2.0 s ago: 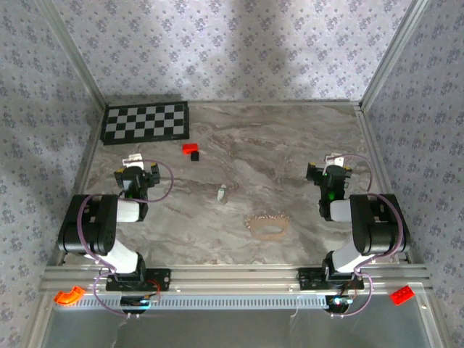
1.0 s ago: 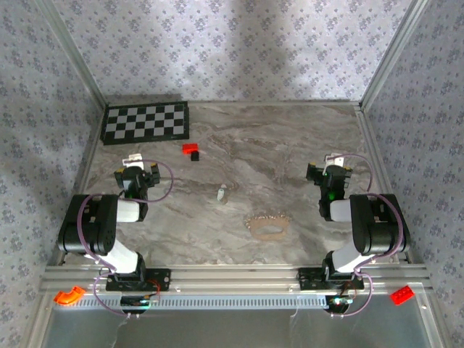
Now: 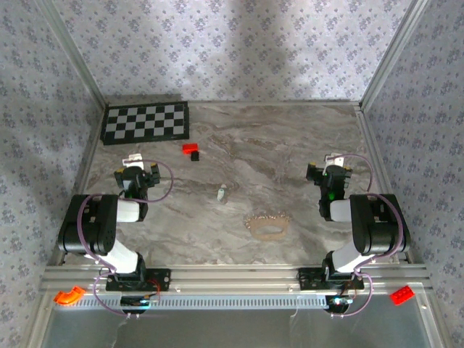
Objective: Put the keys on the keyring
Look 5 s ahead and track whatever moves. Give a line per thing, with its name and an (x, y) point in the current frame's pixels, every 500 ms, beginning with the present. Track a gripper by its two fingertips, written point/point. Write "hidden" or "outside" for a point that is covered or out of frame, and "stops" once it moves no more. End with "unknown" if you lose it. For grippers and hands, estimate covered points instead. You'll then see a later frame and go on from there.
robot's left gripper: (124, 170)/(149, 165) (124, 170)/(149, 165) (124, 170)/(149, 165) (124, 170)/(149, 165) (124, 170)/(149, 165) (120, 162)/(147, 157) (128, 160)/(155, 153) (155, 173)/(181, 170) (193, 196)/(217, 202) (221, 212)/(236, 218) (235, 218)/(246, 224)
robot's right gripper: (316, 164)/(341, 168) (316, 164)/(341, 168) (316, 164)/(341, 168) (316, 164)/(341, 168) (315, 165)/(340, 168) (308, 157)/(335, 158) (303, 159)/(332, 162) (283, 177)/(311, 176) (271, 198)/(298, 195) (278, 212)/(305, 211) (280, 214)/(306, 215)

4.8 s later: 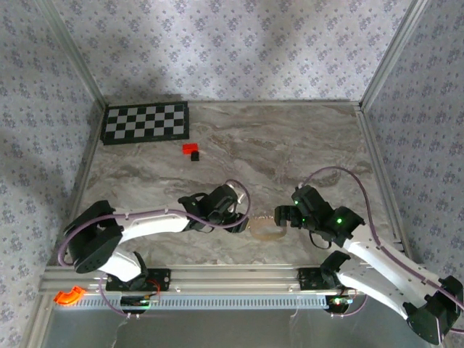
metal plate with keyrings: (268, 227) (268, 227) (267, 227) (266, 227) (265, 227) (263, 227) (251, 224) (239, 222) (229, 227) (223, 232) (222, 232)
robot's left gripper: (232, 215)/(245, 221) (241, 220)/(249, 226) (243, 222)/(249, 227) (245, 224)/(248, 226) (244, 219)/(250, 223) (246, 219)/(248, 220) (247, 217)/(247, 217) (242, 210)/(242, 211) (234, 208)/(234, 208) (244, 212)/(244, 212) (241, 211)/(246, 215)
robot's right gripper: (280, 214)/(306, 214) (281, 215)/(307, 215) (283, 215)/(309, 216) (283, 215)/(309, 216) (284, 214)/(311, 216) (285, 214)/(311, 216) (285, 214)/(311, 216) (266, 214)/(286, 209) (263, 210)/(281, 205) (274, 208)/(295, 205) (279, 209)/(302, 208)

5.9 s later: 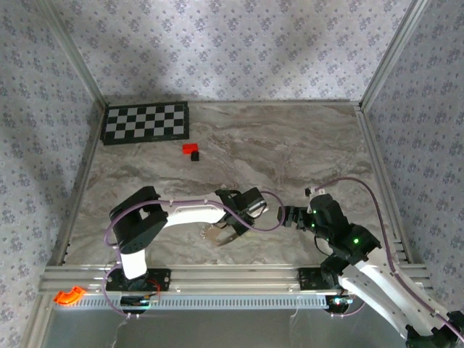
metal plate with keyrings: (222, 232) (222, 232) (222, 232) (222, 232) (222, 231) (223, 223) hidden (241, 218) (239, 221) (234, 226) (236, 229)
robot's left gripper: (242, 219)/(246, 224) (242, 216)/(246, 221) (242, 214)/(245, 220) (241, 213)/(244, 217) (242, 214)/(243, 215) (244, 212)/(244, 212) (236, 203)/(236, 203) (236, 207)/(236, 207) (235, 214)/(235, 214) (237, 221)/(237, 221) (236, 223)/(236, 223)
robot's right gripper: (281, 210)/(305, 211) (282, 210)/(306, 211) (285, 211)/(309, 213) (286, 211)/(310, 213) (287, 210)/(311, 213) (288, 209)/(311, 211) (273, 204)/(288, 200) (251, 220)/(257, 209) (242, 235)/(244, 225) stops

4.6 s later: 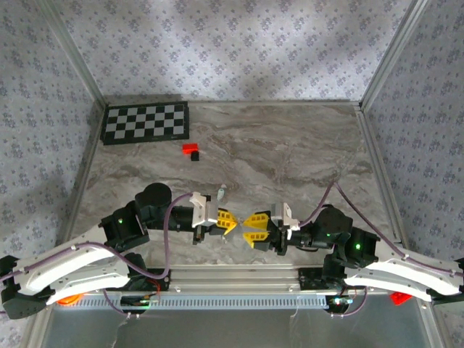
metal plate with keyrings: (233, 227) (237, 230) (241, 233) (243, 227) (241, 230) (243, 230) stops
robot's left gripper: (237, 222)/(237, 222) (236, 223)/(236, 223) (237, 223)/(237, 223) (236, 208)/(237, 219) (229, 207)/(231, 216) (233, 208)/(235, 215) (240, 210)/(240, 214) stops
robot's right gripper: (242, 235)/(243, 225) (240, 231)/(242, 221) (240, 226)/(241, 224) (243, 218)/(243, 218) (242, 214)/(242, 214) (243, 214)/(243, 213) (242, 215)/(242, 214) stops

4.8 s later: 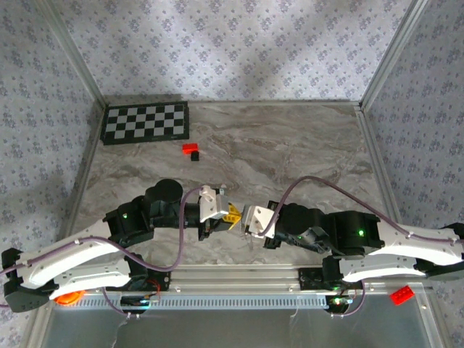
metal plate with keyrings: (246, 228) (245, 228) (245, 231) (245, 221) (245, 213) (244, 208) (244, 207) (241, 216) (237, 228) (234, 238) (237, 238)
robot's left gripper: (239, 214)/(240, 216) (240, 213)/(240, 217) (240, 215)/(240, 215) (240, 206)/(240, 206) (238, 202)/(239, 202) (237, 198)/(237, 198) (239, 191)/(240, 191) (235, 201)/(235, 201) (236, 217)/(236, 217) (237, 222)/(237, 222) (237, 222)/(237, 222)
robot's right gripper: (245, 217)/(245, 216) (244, 217)/(244, 217) (244, 217)/(244, 216) (244, 230)/(255, 203) (247, 226)/(257, 211) (249, 213)/(249, 212) (244, 211)/(248, 207) (246, 231)/(252, 216) (247, 235)/(249, 225) (240, 233)/(242, 224) (240, 227)/(241, 223)

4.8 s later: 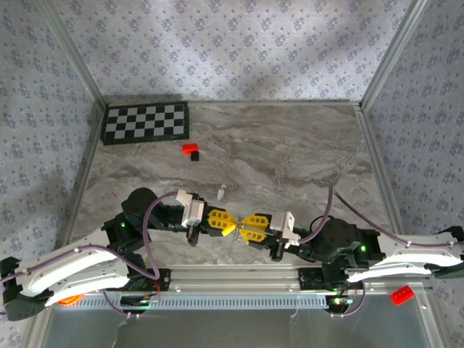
metal plate with keyrings: (235, 237) (240, 239) (251, 228) (245, 225) (240, 224) (240, 225) (241, 225) (241, 225) (239, 223) stops
robot's left gripper: (237, 222)/(237, 222) (238, 220)/(238, 220) (230, 203)/(232, 213) (233, 205)/(235, 216) (239, 207)/(240, 216) (242, 208)/(243, 214) (244, 207)/(244, 213) (245, 213)/(245, 213) (241, 212)/(241, 212) (239, 208)/(239, 208) (238, 204)/(238, 204)
robot's right gripper: (239, 230)/(241, 223) (241, 223)/(241, 223) (250, 210)/(250, 210) (250, 212)/(250, 212) (246, 215)/(246, 215) (247, 215)/(247, 214) (248, 214)/(248, 213) (247, 214)/(247, 214) (245, 214)/(245, 214) (242, 218)/(247, 201) (243, 225)/(253, 192)

